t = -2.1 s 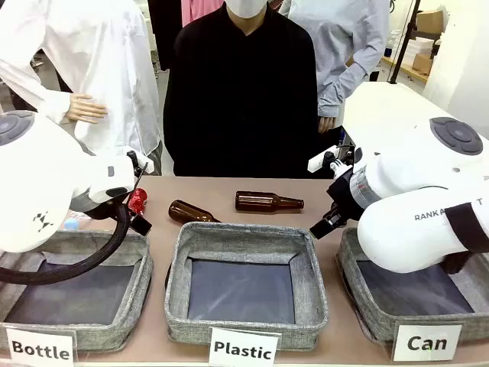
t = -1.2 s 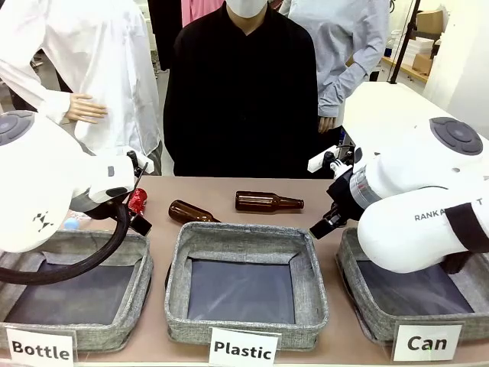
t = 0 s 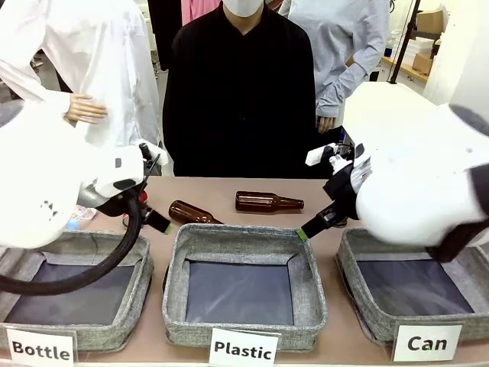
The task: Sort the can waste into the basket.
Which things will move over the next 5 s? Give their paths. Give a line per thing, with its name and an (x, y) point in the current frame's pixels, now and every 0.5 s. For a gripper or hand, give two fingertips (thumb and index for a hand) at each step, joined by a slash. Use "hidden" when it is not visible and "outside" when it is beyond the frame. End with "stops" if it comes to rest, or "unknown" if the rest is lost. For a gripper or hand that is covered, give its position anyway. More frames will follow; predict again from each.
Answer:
small plastic bottle with pink label and blue cap: (87, 206) (87, 206) (87, 206) (87, 206) (87, 206) (86, 206) (87, 201) (123, 189) (223, 230) (224, 249) (225, 267)
hand on the left: outside outside outside outside outside (130, 174)/(117, 179) (104, 196)/(87, 196) (137, 179)/(120, 183) (228, 216)/(211, 229) (220, 189)/(208, 199) (211, 162)/(205, 170)
robot's left gripper: (164, 230)/(138, 213) (155, 181)/(144, 184) outside outside outside outside outside outside outside outside outside
robot's right gripper: (328, 220)/(302, 235) (367, 200)/(353, 189) outside outside outside outside (451, 188)/(450, 199) (450, 189)/(448, 200) (409, 185)/(407, 199) (380, 191)/(379, 203) (359, 197)/(359, 210)

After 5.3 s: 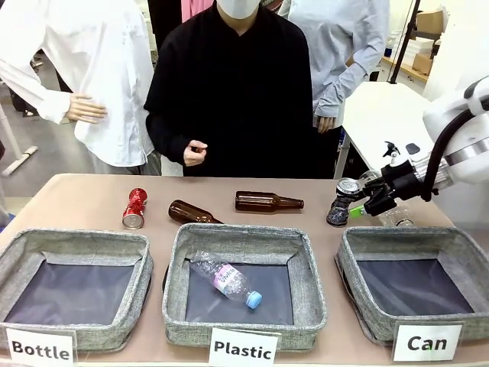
crushed black Pepsi can: (342, 203) (342, 203) (342, 203) (342, 203) (354, 195) (386, 175) (455, 212) (456, 240) (442, 277) (435, 295) (435, 295)
brown glass bottle: (267, 202) (267, 202) (267, 202) (267, 202) (267, 202) (267, 202) (264, 200) (249, 190) (200, 182) (108, 230) (68, 280)
hand on the left: (206, 146)/(203, 153) outside outside outside outside (229, 165)/(227, 171) (265, 188)/(258, 197) (253, 184)/(241, 194) (196, 172)/(180, 186) (117, 212)/(86, 228) (98, 251)/(56, 268)
robot's right gripper: (352, 201)/(351, 214) (343, 203)/(343, 217) (335, 196)/(336, 211) (329, 204)/(330, 208) (330, 200)/(331, 206) (364, 172)/(370, 179) (446, 228)/(467, 239) (448, 244)/(481, 265) (446, 241)/(483, 267) (424, 220)/(451, 242) (426, 173)/(457, 170)

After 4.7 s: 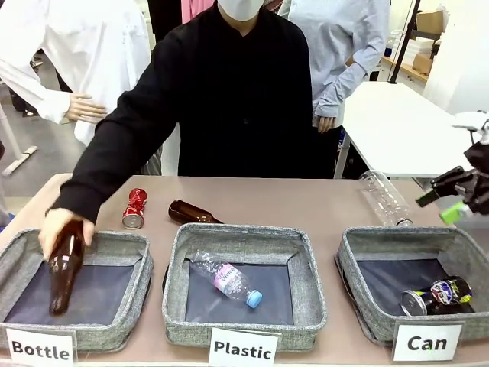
brown glass bottle: (66, 265) (68, 280) (70, 282) (72, 283) stops
brown glass bottle: (196, 216) (196, 216) (196, 216) (196, 216) (196, 216) (196, 216) (196, 216) (196, 216) (204, 201) (152, 202) (104, 284)
hand on the left: (88, 244)/(47, 259) (114, 234)/(79, 249) (156, 190)/(136, 200) (197, 146)/(193, 152) (211, 139)/(210, 145) (213, 146)/(211, 152) (208, 175)/(205, 184) (202, 209)/(196, 222) (203, 206)/(192, 212) (160, 189)/(143, 204) (125, 265)/(84, 281)
robot's left gripper: outside outside outside outside outside outside outside outside outside (54, 148)/(31, 175) outside
robot's right gripper: (418, 203)/(440, 215) (446, 155)/outside (452, 149)/outside stops

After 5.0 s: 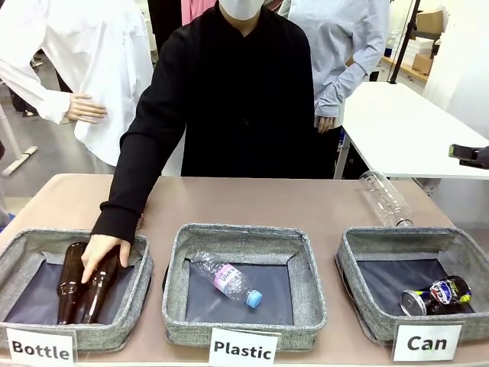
large clear plastic bottle: (386, 200) (386, 200) (386, 200) (386, 200) (386, 200) (386, 200) (386, 200) (383, 200) (364, 195) (297, 190) (239, 249)
hand on the left: (125, 265)/(84, 281) (140, 237)/(119, 250) (231, 154)/(229, 162) (237, 151)/(236, 157) (237, 151)/(238, 158) (247, 150)/(249, 157) (256, 149)/(258, 156) (259, 150)/(261, 158) (257, 151)/(259, 159) (252, 152)/(255, 160) (245, 152)/(248, 160)
hand on the right: outside outside outside outside outside outside outside (350, 171)/(371, 179) (347, 182)/(380, 188) (311, 173)/(321, 188) (261, 213)/(260, 232)
robot's left gripper: outside outside outside (94, 192)/(61, 200) (102, 187)/(69, 193) (128, 180)/(95, 190) (135, 190)/(101, 199) (147, 203)/(114, 209) (143, 213)/(123, 215) (141, 214)/(124, 216) (135, 213)/(126, 214)

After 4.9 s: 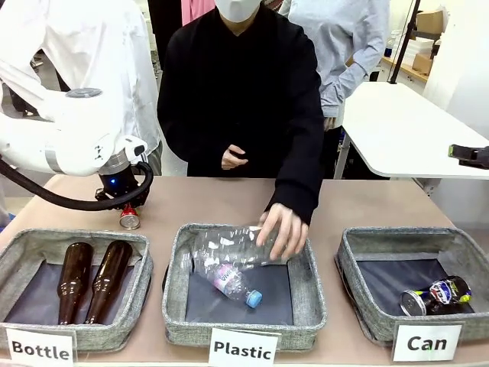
small plastic bottle with pink label and blue cap: (225, 278) (221, 285) (219, 288) stops
crushed red can: (131, 209) (110, 199) (88, 202) (66, 225) (78, 237) (231, 222) (344, 209) (414, 236) (419, 248) (407, 260) (395, 272)
large clear plastic bottle: (238, 248) (243, 253) stops
hand on the left: (244, 152)/(248, 161) (245, 152)/(248, 160) (243, 151)/(246, 158) (238, 149)/(241, 157) (232, 148)/(236, 157) outside outside (248, 149)/(253, 158) (251, 150)/(255, 158) stops
hand on the right: (260, 222)/(258, 244) (267, 174)/(265, 185) (272, 145)/(270, 150) outside outside outside outside outside outside outside outside
robot's left gripper: (137, 215)/(128, 215) (121, 185)/(112, 186) (67, 244)/(61, 241) (39, 251)/(39, 243) (70, 251)/(69, 243) (225, 238)/(223, 228) (339, 212)/(336, 202) (414, 252)/(410, 242) (424, 268)/(411, 237) (422, 264)/(409, 231) (379, 243)/(368, 213)
robot's right gripper: (451, 150)/outside (451, 150)/outside (452, 150)/outside (451, 150)/outside (451, 160)/outside outside outside outside outside outside outside

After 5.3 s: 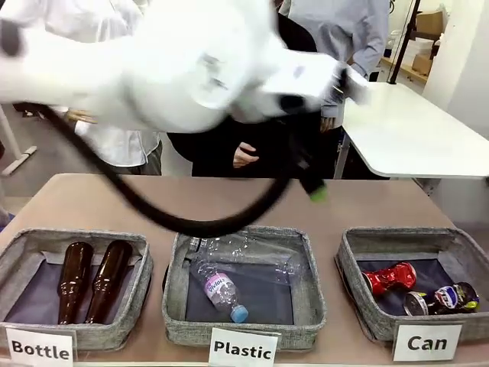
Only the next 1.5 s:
robot's left gripper: (325, 202)/(310, 175) (181, 144)/(162, 147) (67, 107)/(73, 140) (30, 125)/(43, 157)
robot's right gripper: outside (391, 195)/(396, 186) (373, 194)/(376, 170) (382, 189)/(384, 163)

